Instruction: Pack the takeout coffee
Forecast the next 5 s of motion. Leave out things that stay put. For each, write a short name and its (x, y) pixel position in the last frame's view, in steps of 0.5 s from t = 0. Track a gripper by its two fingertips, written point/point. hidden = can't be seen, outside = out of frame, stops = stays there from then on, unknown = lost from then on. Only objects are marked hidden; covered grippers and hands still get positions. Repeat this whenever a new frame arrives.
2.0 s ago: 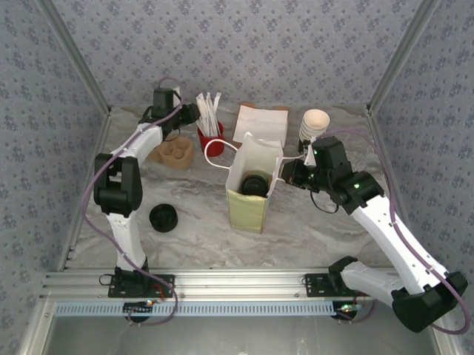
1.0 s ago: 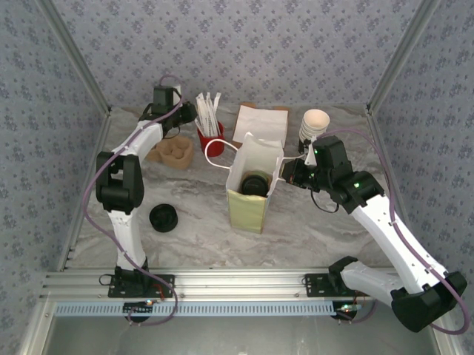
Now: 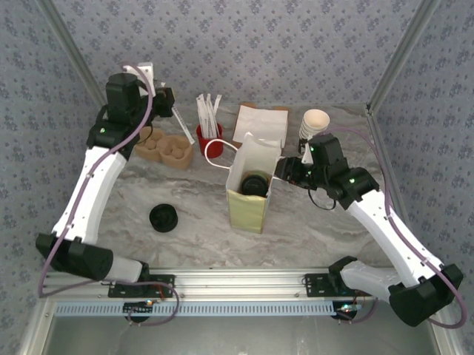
yellow-green paper bag with white handles: (252, 183) (250, 183) (233, 182) (232, 183) (240, 184) (247, 185) (244, 186) (238, 187) (231, 188) (219, 183) (214, 181)
coffee cup with black lid: (255, 188) (253, 188) (238, 188) (237, 188) (241, 189) (247, 191) (244, 191) (237, 191) (230, 191) (219, 187) (215, 186)
white paper-wrapped straw: (179, 118) (164, 117) (182, 129) (209, 139) (223, 160) (230, 181) (230, 189) (223, 191) (216, 193) (206, 192) (203, 191)
robot's left gripper: (169, 91)/(170, 91) (151, 93)/(153, 93) (167, 103)/(170, 103) (213, 112)/(215, 114) (227, 137)/(229, 139) (225, 154)/(233, 158) (219, 148)/(233, 155) (215, 149)/(229, 156) (197, 147)/(213, 154) (186, 150)/(203, 156) (184, 151)/(201, 157)
robot's right gripper: (277, 169)/(286, 173) (266, 168)/(268, 169) (250, 167)/(253, 168) (250, 167)/(254, 168) (255, 163)/(266, 166) (256, 159)/(271, 162) (263, 165)/(278, 169) (264, 168)/(279, 171) (252, 170)/(255, 170) (229, 162)/(233, 163) (222, 161)/(240, 163)

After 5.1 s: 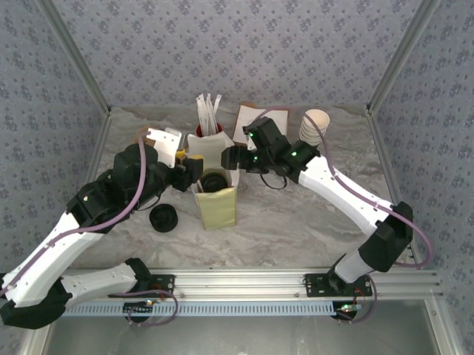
yellow-green paper bag with white handles: (215, 181) (230, 177) (230, 180) (230, 180) (229, 180) (228, 180) (218, 181) (213, 182) stops
coffee cup with black lid: (215, 186) (229, 183) (230, 184) (230, 184) (230, 184) (230, 184) (221, 186) (216, 187) stops
white paper-wrapped straw: (203, 191) (217, 183) (217, 186) (218, 186) (217, 186) (217, 186) (208, 187) (203, 187) stops
robot's left gripper: (185, 151)/(201, 158) (185, 151)/(201, 157) (183, 150)/(201, 153) (199, 159)/(212, 159) (202, 158)/(205, 158) (201, 158)/(202, 158) (195, 158)/(196, 158) (180, 152)/(193, 152) (162, 146)/(175, 145) (161, 148)/(175, 148) (161, 150)/(175, 150)
robot's right gripper: (225, 160)/(244, 163) (232, 152)/(255, 155) (231, 154)/(255, 156) (230, 155)/(254, 157) (231, 158)/(255, 160) (250, 162)/(272, 162) (278, 143)/(298, 146) (264, 124)/(283, 127) (253, 123)/(271, 124) (252, 125)/(270, 126) (254, 131)/(271, 131)

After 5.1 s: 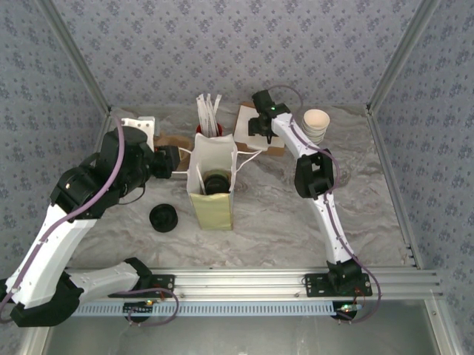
robot's right gripper: (255, 131)/(271, 131) (260, 130)/(266, 130) (260, 129)/(263, 129) (254, 129)/(267, 129) (256, 129)/(266, 129) (258, 132)/(266, 132) (260, 130)/(262, 130) (251, 120)/(263, 120) (249, 126)/(267, 126) (254, 132)/(267, 133) (258, 133)/(266, 134)

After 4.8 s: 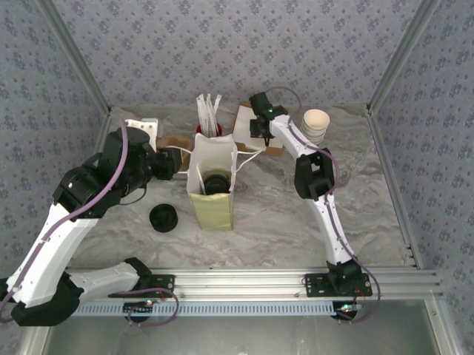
white paper napkin: (259, 127) (259, 127) (258, 127) (258, 112) (241, 115) (224, 118) (207, 139) (200, 152) (205, 157) stops
robot's left gripper: (163, 152)/(177, 152) (163, 152)/(177, 152) (163, 152)/(177, 153) (163, 152)/(177, 153) (165, 152)/(179, 153) (173, 150)/(188, 152) (167, 148)/(183, 151) (166, 150)/(182, 153) (168, 152)/(184, 154) (174, 157)/(190, 159) (173, 161)/(190, 162)
robot's right gripper: (257, 133)/(266, 133) (260, 134)/(263, 134) (260, 129)/(262, 130) (262, 102)/(262, 102) (255, 83)/(256, 83) (242, 116)/(243, 116) (223, 137)/(223, 137) (213, 148)/(213, 148) (227, 150)/(227, 151) (229, 156)/(230, 156) (227, 163)/(228, 163)

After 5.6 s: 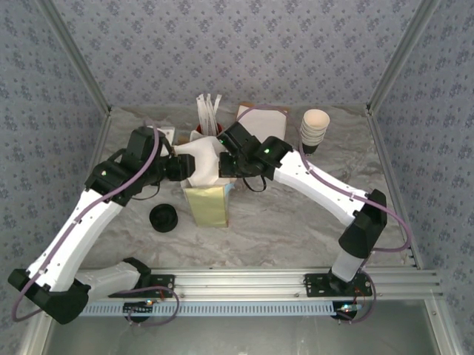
robot's left gripper: (175, 162)/(191, 162) (178, 165)/(192, 165) (179, 165)/(193, 164) (173, 163)/(188, 163) (173, 163)/(188, 163) (175, 161)/(190, 160) (154, 143)/(174, 142) (105, 154)/(132, 143) (109, 185)/(135, 173) (114, 187)/(140, 178) (124, 179)/(149, 173)
robot's right gripper: (226, 168)/(227, 168) (217, 154)/(227, 154) (206, 157)/(214, 157) (207, 164)/(214, 164) (207, 159)/(215, 158) (207, 139)/(218, 138) (268, 145)/(282, 145) (332, 169)/(356, 178) (336, 178)/(362, 189) (325, 172)/(351, 176) (316, 170)/(342, 172)

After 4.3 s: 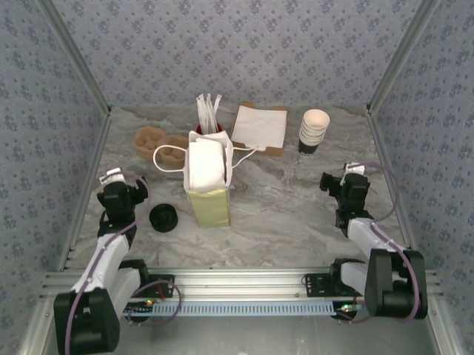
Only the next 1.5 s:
robot's left gripper: (111, 189)/(137, 179) (119, 182)/(145, 176) (131, 177)/(156, 173) (131, 171)/(156, 167)
robot's right gripper: (329, 174)/(356, 180) (318, 172)/(343, 174) (317, 167)/(342, 168) (316, 167)/(342, 169)

